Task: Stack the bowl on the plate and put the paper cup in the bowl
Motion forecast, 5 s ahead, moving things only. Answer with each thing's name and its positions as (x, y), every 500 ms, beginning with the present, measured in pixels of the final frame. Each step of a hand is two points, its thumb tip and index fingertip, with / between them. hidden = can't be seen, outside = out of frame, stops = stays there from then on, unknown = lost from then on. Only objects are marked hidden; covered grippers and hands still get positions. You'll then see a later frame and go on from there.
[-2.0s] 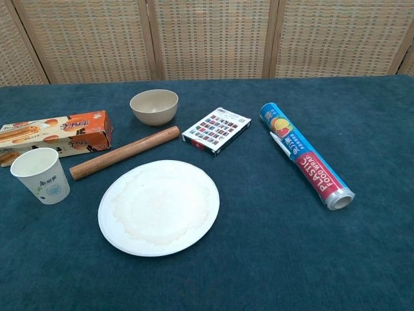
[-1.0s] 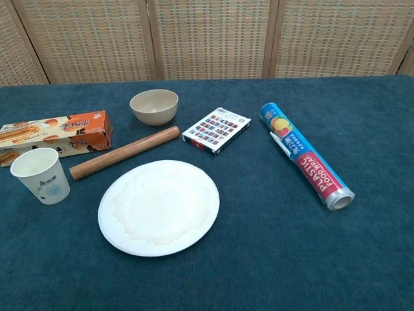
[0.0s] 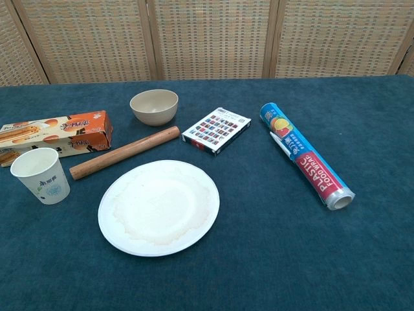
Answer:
beige bowl: (154, 108) (154, 108) (154, 108) (154, 108) (154, 108) (154, 108) (152, 107) (149, 98) (149, 91) (121, 113) (141, 152)
five-fingered robot hand: outside (50, 89)/(65, 56) (102, 95)/(113, 71) (117, 111)/(127, 94) (136, 119)/(144, 105) (138, 122)/(142, 111) (137, 120)/(141, 111) (135, 112)/(137, 103) (133, 106)/(134, 97) (96, 133)/(97, 124) (113, 171)/(115, 164)

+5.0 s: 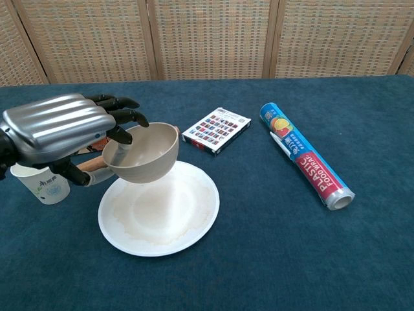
beige bowl: (141, 152) (154, 186) (151, 191) (153, 189) (149, 190) stops
white paper cup: (42, 176) (42, 176) (42, 176) (42, 176) (42, 176) (42, 176) (42, 176) (42, 176) (42, 175) (44, 174) (43, 151)
five-fingered robot hand: (113, 171)/(115, 164) (125, 201)/(127, 196) (124, 207)/(125, 201) (120, 199)/(131, 190) (105, 175)/(122, 159) (36, 144)/(52, 125) (1, 170)/(9, 153) (7, 183)/(20, 168) (14, 182)/(21, 171) (24, 176)/(28, 167) (25, 164)/(25, 157)

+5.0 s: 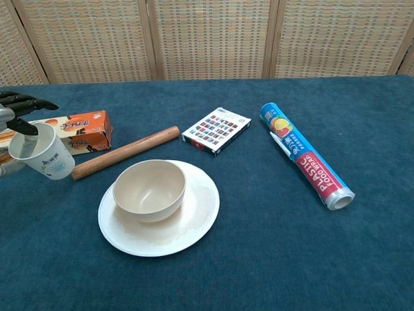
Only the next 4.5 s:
white paper cup: (43, 151) (73, 136) (114, 144) (136, 166) (149, 175) (150, 183) stops
five-fingered robot hand: (25, 164)/(25, 157) (54, 150)/(54, 142) (94, 157)/(94, 150) (119, 177)/(119, 171) (132, 182)/(133, 176) (131, 186)/(135, 179) (117, 179)/(126, 171) (87, 162)/(104, 147) (22, 107)/(20, 70) outside

